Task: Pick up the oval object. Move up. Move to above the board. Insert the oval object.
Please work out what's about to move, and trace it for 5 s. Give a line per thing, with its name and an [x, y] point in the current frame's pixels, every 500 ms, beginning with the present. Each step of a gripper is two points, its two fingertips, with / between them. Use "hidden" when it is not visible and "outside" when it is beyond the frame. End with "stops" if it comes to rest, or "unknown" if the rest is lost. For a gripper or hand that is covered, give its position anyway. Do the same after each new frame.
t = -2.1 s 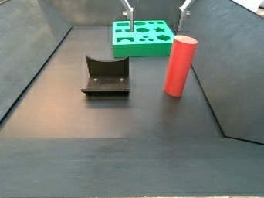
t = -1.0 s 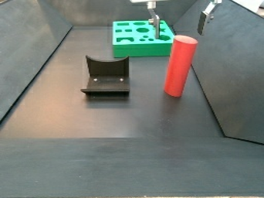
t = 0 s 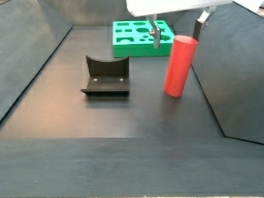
red oval peg: [180, 66] [180, 66] [179, 67] [179, 66] [179, 65] [180, 56] [193, 35] [203, 16] [203, 6] [180, 4] hidden
gripper: [159, 46]/[193, 40] [159, 49]/[192, 42] [161, 55]/[192, 47] [170, 51]/[184, 48] [170, 50]/[183, 47] [170, 39]/[185, 36] [182, 14]/[197, 12] outside outside outside outside

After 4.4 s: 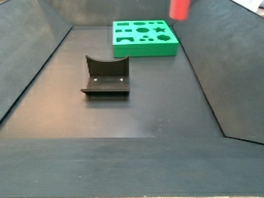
red oval peg: [180, 4] hidden hidden hidden hidden [147, 0] [148, 0] [149, 1] [149, 1] [148, 1] [147, 1]

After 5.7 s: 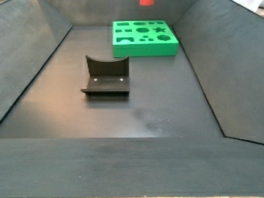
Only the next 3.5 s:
red oval peg: [147, 1] [147, 2] [146, 3] [142, 4] [141, 5] [140, 5] [139, 6] [138, 7]

